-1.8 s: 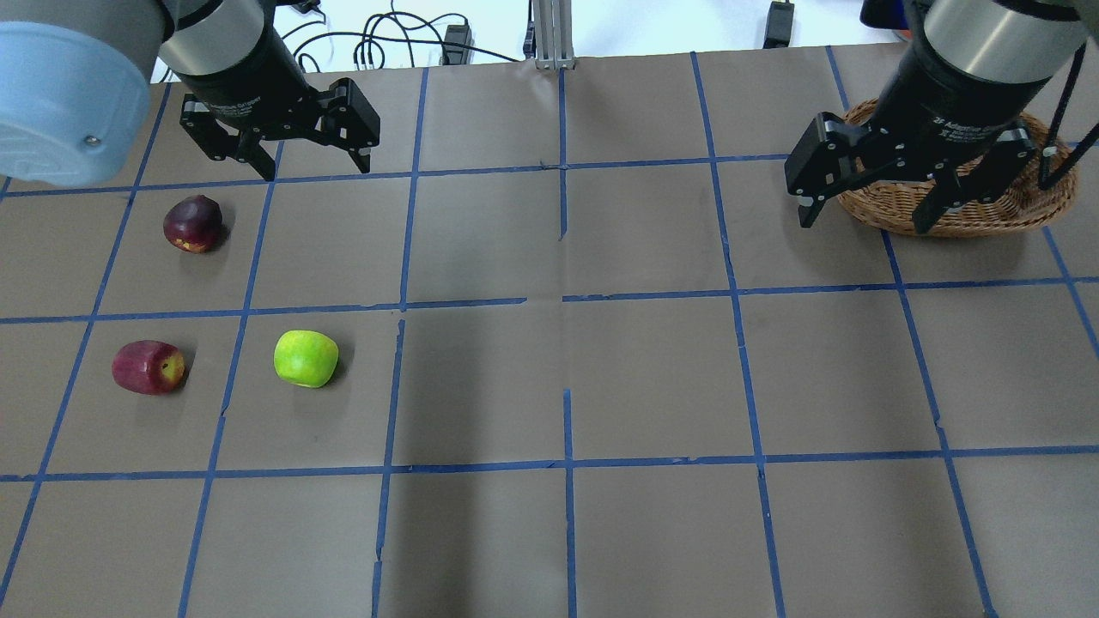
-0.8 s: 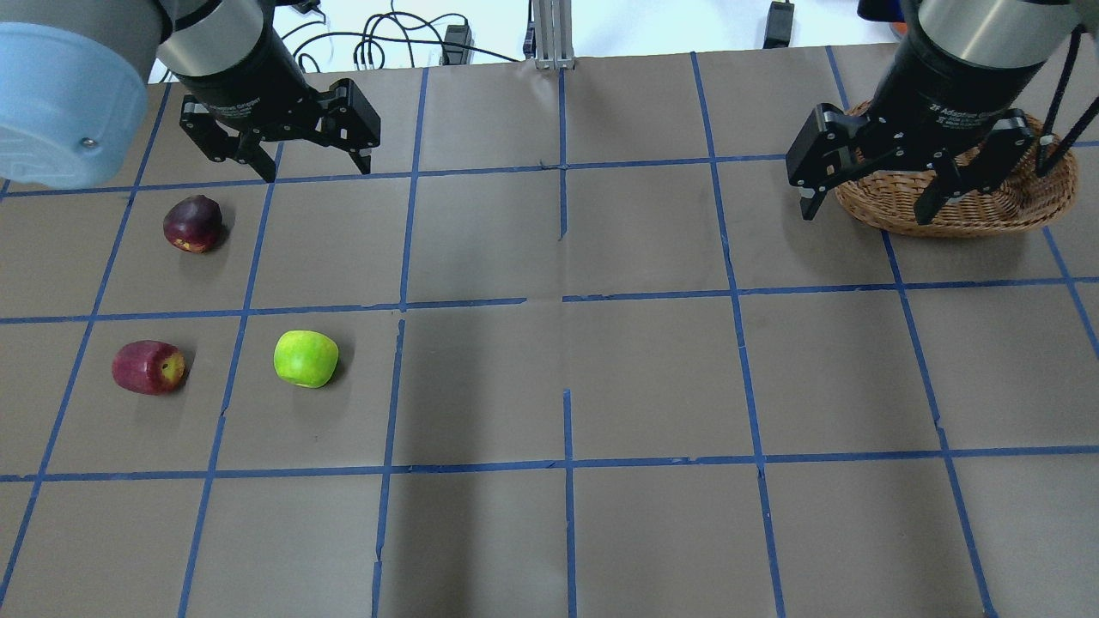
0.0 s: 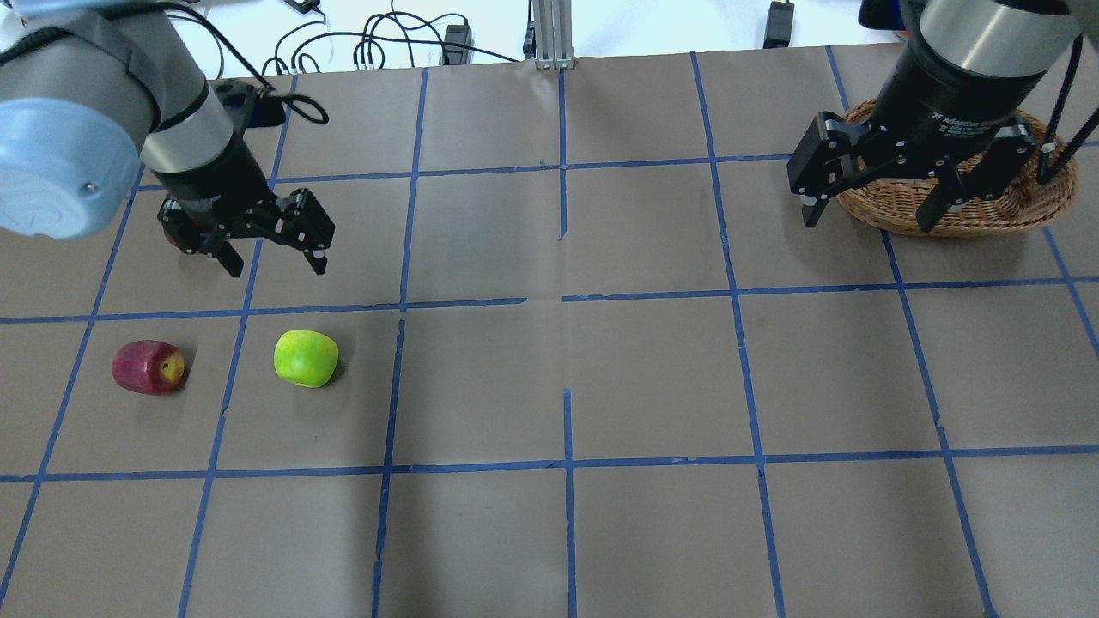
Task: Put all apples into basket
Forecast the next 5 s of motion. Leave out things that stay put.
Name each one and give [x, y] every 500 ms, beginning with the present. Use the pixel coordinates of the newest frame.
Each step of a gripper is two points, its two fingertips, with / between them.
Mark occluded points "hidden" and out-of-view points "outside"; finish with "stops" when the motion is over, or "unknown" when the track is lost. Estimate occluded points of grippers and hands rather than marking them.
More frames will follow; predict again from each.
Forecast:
green apple: [306, 359] [305, 359] [306, 356] [374, 307] [451, 262] [520, 274] [565, 287] stops
robot's left gripper: [248, 318]/[317, 319] [266, 361]/[327, 368] [278, 361]/[335, 367] [309, 316]/[361, 317] [431, 273]/[485, 259] [522, 294]/[573, 277] [524, 289]/[581, 268] [401, 243]/[463, 220] [194, 273]/[260, 267] [119, 299]/[176, 307] [113, 343]/[165, 353]
robot's right gripper: [810, 220]/[914, 225] [810, 221]/[914, 226] [810, 221]/[914, 225] [811, 220]/[915, 225] [815, 221]/[920, 224] [815, 224]/[918, 228] [806, 238]/[904, 242] [757, 219]/[842, 222] [628, 234]/[697, 226] [554, 248]/[616, 248] [546, 264]/[605, 265]

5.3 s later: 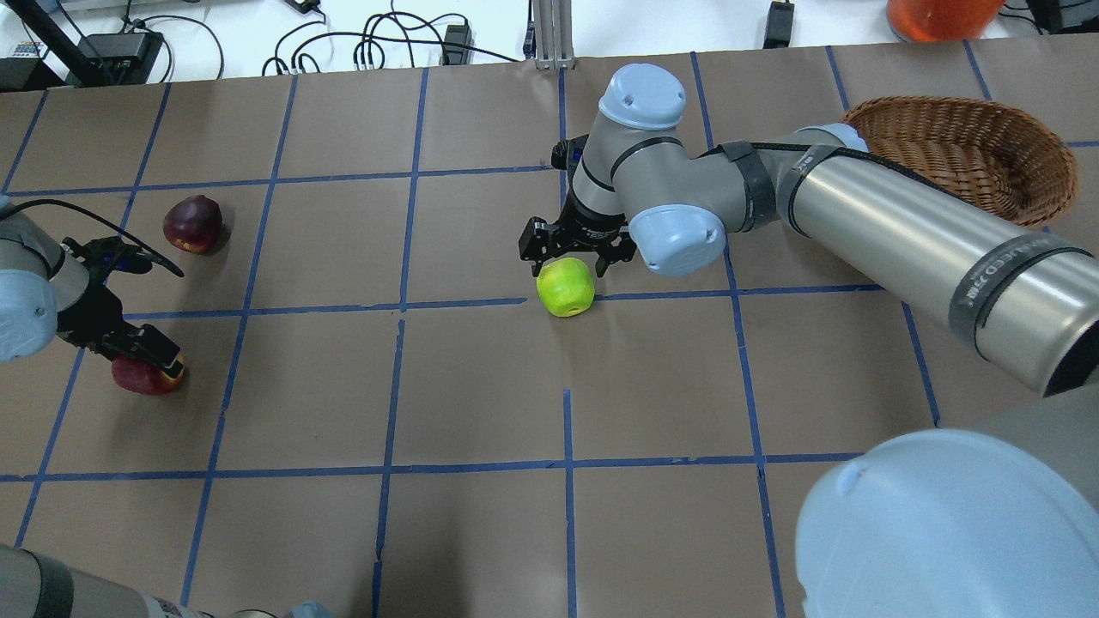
green apple: [565, 287] [556, 290] [556, 286] [616, 232] [810, 152] [983, 139] [1008, 156] [1012, 166] [1014, 172] stops
red apple: [149, 367] [143, 361] [177, 307] [283, 262] [434, 257] [560, 275] [576, 278] stops
robot's left gripper: [124, 358]/[175, 368] [134, 357]/[171, 367] [154, 308]/[191, 313] [263, 264]/[305, 256] [428, 250]/[471, 239] [541, 278]/[583, 266] [529, 286]/[587, 267] [402, 237]/[460, 212] [226, 194]/[285, 190] [163, 208]/[213, 222] [161, 220]/[208, 238]
robot's right gripper: [537, 271]/[596, 272] [523, 288]/[580, 288] [523, 294]/[578, 292] [565, 240]/[620, 240] [788, 139]/[851, 140] [944, 151]/[1007, 140] [973, 169]/[1033, 157] [981, 176]/[1045, 164] [959, 151]/[1026, 137] [769, 158]/[833, 154] [609, 222]/[676, 223]

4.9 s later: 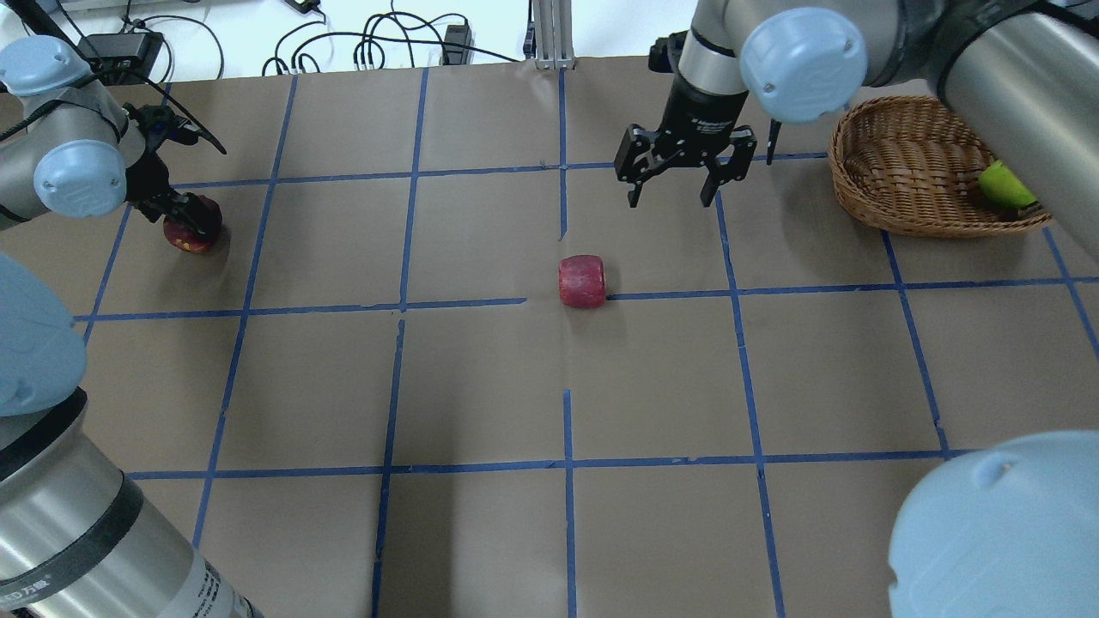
red apple: [582, 282] [582, 282] [582, 282] [582, 282] [598, 263] [675, 203] [890, 148] [956, 160] [965, 166] [955, 165] [952, 168]
dark red apple: [194, 223] [193, 223] [187, 222] [205, 218] [327, 222] [462, 239] [564, 283] [572, 292] stops
robot's left gripper: [159, 219]/[207, 236] [167, 224]/[212, 240] [168, 228]/[208, 239] [205, 227]/[251, 221] [313, 232]/[363, 218] [459, 256]/[509, 243] [542, 297]/[590, 290] [525, 285]/[586, 276] [443, 270]/[515, 255] [343, 264]/[429, 252] [276, 248]/[365, 237]
robot's right gripper: [636, 203]/[703, 203] [575, 263]/[639, 265] [548, 280]/[608, 292] [548, 280]/[605, 292] [575, 265]/[617, 271] [676, 189]/[722, 197] [874, 152]/[924, 147] [939, 167]/[985, 158] [939, 172]/[987, 162] [935, 159]/[999, 145] [806, 153]/[868, 145]

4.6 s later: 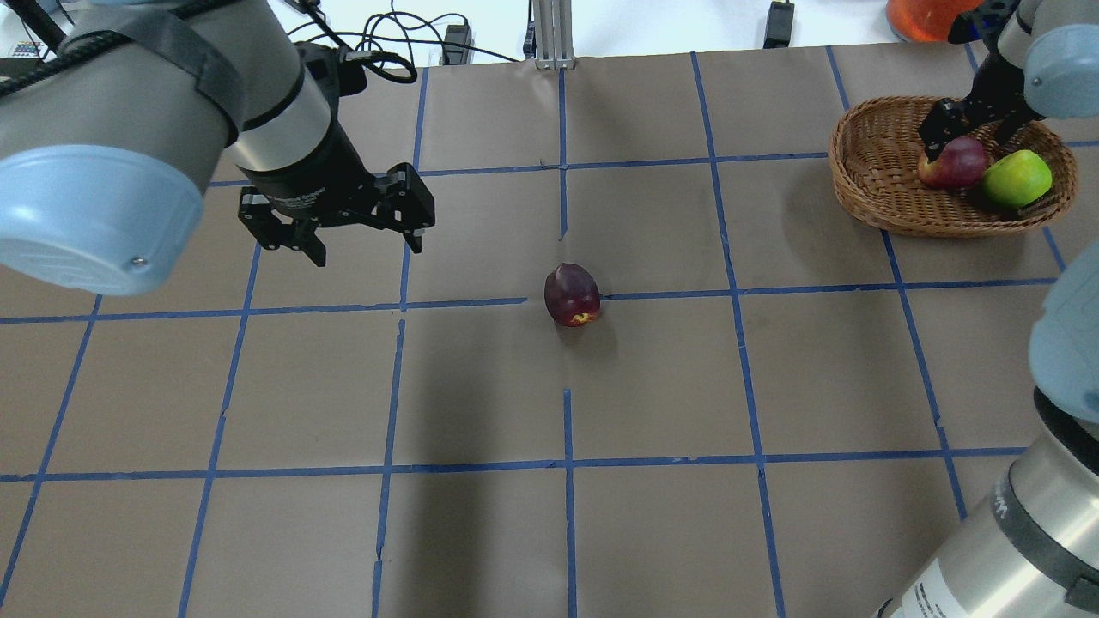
dark red apple: [572, 295] [572, 295] [572, 295] [572, 295] [572, 296] [572, 296] [615, 258] [714, 179] [885, 156] [923, 160] [914, 165]
robot's left gripper: [327, 259]/[413, 247] [273, 245]/[363, 235] [254, 220]/[346, 213] [250, 213]/[343, 208] stops
robot's right gripper: [927, 155]/[992, 142] [773, 158]/[836, 151] [605, 219]/[669, 218] [537, 264]/[599, 265] [540, 293]/[600, 294] [541, 298]/[599, 301] [547, 284]/[598, 287] [683, 175]/[740, 185] [865, 156]/[926, 154] [889, 163]/[946, 159] [885, 154]/[951, 148]

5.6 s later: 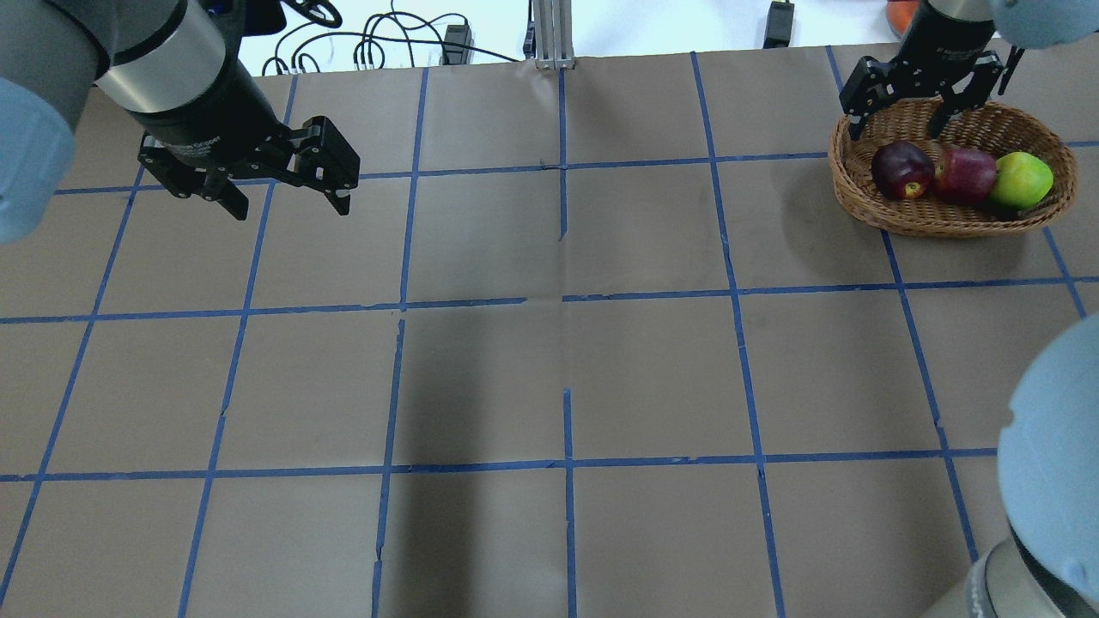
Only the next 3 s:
robot's right gripper: [856, 136]/[929, 135] [804, 142]/[892, 148] [785, 177]/[891, 184] [788, 235]/[897, 241] [789, 256]/[896, 263] [805, 243]/[912, 253] [809, 242]/[916, 252]

